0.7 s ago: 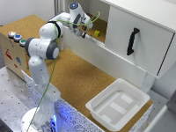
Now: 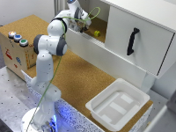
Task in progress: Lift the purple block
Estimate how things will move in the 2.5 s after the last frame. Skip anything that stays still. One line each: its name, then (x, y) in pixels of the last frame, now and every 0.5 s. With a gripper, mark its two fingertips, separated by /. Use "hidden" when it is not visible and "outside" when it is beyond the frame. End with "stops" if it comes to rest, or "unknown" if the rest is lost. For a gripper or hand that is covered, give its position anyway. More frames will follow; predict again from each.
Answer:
gripper: (87, 25)/(80, 22) (87, 26)/(80, 22) (87, 26)/(81, 22) (87, 26)/(85, 24) (87, 25)/(84, 23) (82, 24)/(80, 23)

